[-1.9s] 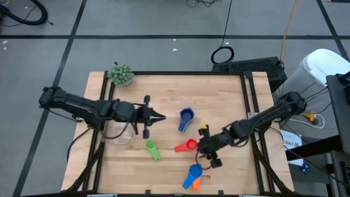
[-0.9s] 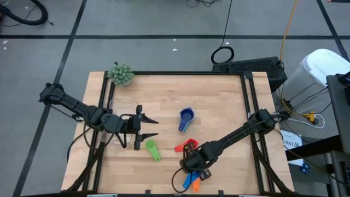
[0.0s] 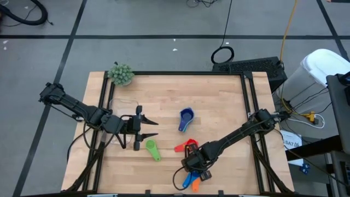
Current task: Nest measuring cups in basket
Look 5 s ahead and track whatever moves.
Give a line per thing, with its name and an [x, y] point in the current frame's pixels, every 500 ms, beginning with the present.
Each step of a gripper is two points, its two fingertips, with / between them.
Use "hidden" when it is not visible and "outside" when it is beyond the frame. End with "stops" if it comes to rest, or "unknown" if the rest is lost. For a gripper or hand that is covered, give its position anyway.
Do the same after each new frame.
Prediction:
bright blue measuring cup: [193, 175] [202, 174] [193, 145] [185, 118] [186, 117] [187, 115] [187, 114] [187, 113] [185, 113] [184, 113] [189, 116]
orange measuring cup: [196, 177] [206, 175] [195, 146] [188, 119] [189, 117] [190, 116] [190, 115] [190, 114] [188, 113] [187, 114] [192, 117]
navy measuring cup: [186, 118] [186, 118] [186, 118] [186, 118] [186, 117] [185, 115] [185, 114] [184, 113] [182, 112] [180, 113] [185, 115]
pale blue measuring cup: [187, 119] [187, 119] [187, 119] [187, 119] [187, 117] [186, 116] [186, 115] [185, 114] [183, 113] [182, 114] [186, 117]
robot's right gripper: [196, 169]/[193, 162] [200, 162]/[200, 160] [190, 132]/[190, 131] [183, 108]/[182, 106] [183, 108]/[183, 107] [186, 106]/[186, 105] [186, 108]/[185, 102] [185, 105]/[184, 100] [185, 109]/[184, 105] [188, 111]/[187, 107] [188, 110]/[187, 106]

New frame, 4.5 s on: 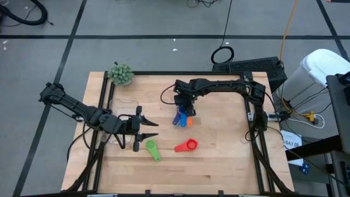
bright blue measuring cup: [184, 113] [189, 116] [189, 117] stops
orange measuring cup: [187, 114] [192, 117] [193, 117] stops
navy measuring cup: [180, 113] [185, 115] [186, 117] stops
pale blue measuring cup: [182, 114] [186, 117] [187, 117] stops
robot's left gripper: [159, 126]/[159, 134] [159, 126]/[159, 134] [159, 126]/[159, 134] [159, 126]/[159, 134] [159, 126]/[159, 134] [159, 126]/[159, 134] [164, 117]/[165, 124] [168, 106]/[170, 112] [171, 114]/[171, 114] [173, 115]/[173, 115] [177, 119]/[177, 119]
robot's right gripper: [188, 111]/[187, 107] [188, 110]/[187, 106] [189, 111]/[187, 105] [188, 110]/[186, 100] [189, 113]/[186, 104] [189, 109]/[188, 98] [199, 112]/[198, 101] [208, 124]/[208, 114] [203, 125]/[204, 120] [199, 123]/[199, 123] [200, 126]/[200, 126]

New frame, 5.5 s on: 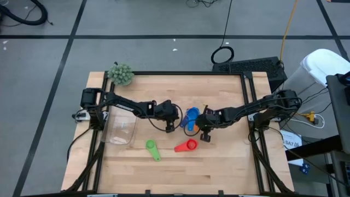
robot's left gripper: [179, 118]/[179, 118] [181, 118]/[181, 118] [183, 117]/[183, 117] [183, 116]/[183, 116] [168, 104]/[168, 104] [174, 115]/[174, 115] [178, 117]/[178, 117] [178, 116]/[178, 116] [179, 118]/[179, 118] stops
robot's right gripper: [198, 127]/[198, 127] [194, 127]/[194, 127] [192, 126]/[192, 126] [194, 125]/[194, 125] [195, 126]/[195, 126] [194, 126]/[194, 126] [193, 127]/[193, 127] [190, 128]/[190, 128] [190, 127]/[190, 127] [191, 128]/[191, 128] [188, 130]/[188, 130]

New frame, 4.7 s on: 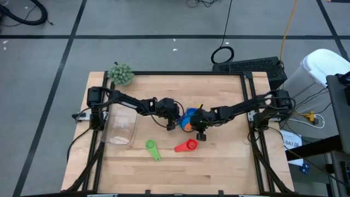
robot's left gripper: [181, 118]/[181, 118] [182, 118]/[182, 118] [184, 118]/[184, 118] [183, 118]/[183, 119] [182, 119]/[182, 120] [179, 111]/[179, 112] [174, 125]/[174, 126] [171, 130]/[171, 131] stops
robot's right gripper: [191, 128]/[191, 128] [187, 128]/[187, 128] [185, 126]/[185, 126] [183, 125]/[183, 125] [185, 128]/[185, 128] [188, 130]/[188, 130] [197, 139]/[197, 133] [194, 142]/[196, 136] [193, 141]/[194, 136] [192, 144]/[193, 139] [195, 133]/[195, 133]

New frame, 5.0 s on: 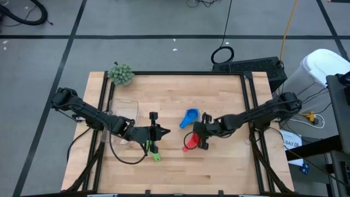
red measuring cup: [192, 141] [191, 133] [190, 125] [189, 118] [191, 119] stops
robot's left gripper: [171, 130]/[171, 131] [172, 127]/[172, 128] [172, 127]/[172, 128] [172, 126]/[172, 127] [172, 126]/[172, 127] [172, 127]/[172, 127] [153, 136]/[153, 136] [150, 141]/[148, 148] [151, 140]/[147, 148] [155, 145]/[152, 150] [153, 147]/[152, 148]
robot's right gripper: [195, 133]/[195, 133] [193, 109]/[193, 108] [191, 109]/[191, 109] [191, 110]/[191, 110] [189, 111]/[190, 107] [186, 112]/[186, 107] [186, 129]/[186, 123] [188, 130]/[188, 125] [189, 133]/[188, 127] stops

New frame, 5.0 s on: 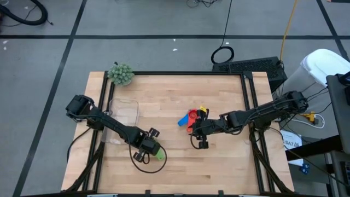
green measuring cup: [156, 149] [166, 152] [177, 145] [178, 149] [178, 154] [180, 153] [181, 148] [183, 141] [188, 130] [192, 123] [191, 120]
robot's left gripper: [153, 147]/[152, 148] [160, 150]/[160, 150] [173, 143]/[173, 143] [174, 150]/[174, 150] [173, 150]/[173, 150] [175, 149]/[175, 149] [177, 145]/[177, 145] [181, 133]/[179, 136] [173, 127]/[172, 130] [173, 131]/[171, 134] [172, 134]/[170, 138]
robot's right gripper: [189, 133]/[188, 127] [189, 135]/[188, 130] [186, 143]/[185, 137] [185, 142]/[183, 136] [185, 149]/[183, 143] [183, 149]/[181, 143] [182, 147]/[182, 145] [183, 139]/[183, 139] [192, 128]/[192, 127] [194, 124]/[194, 124] [194, 119]/[194, 119]

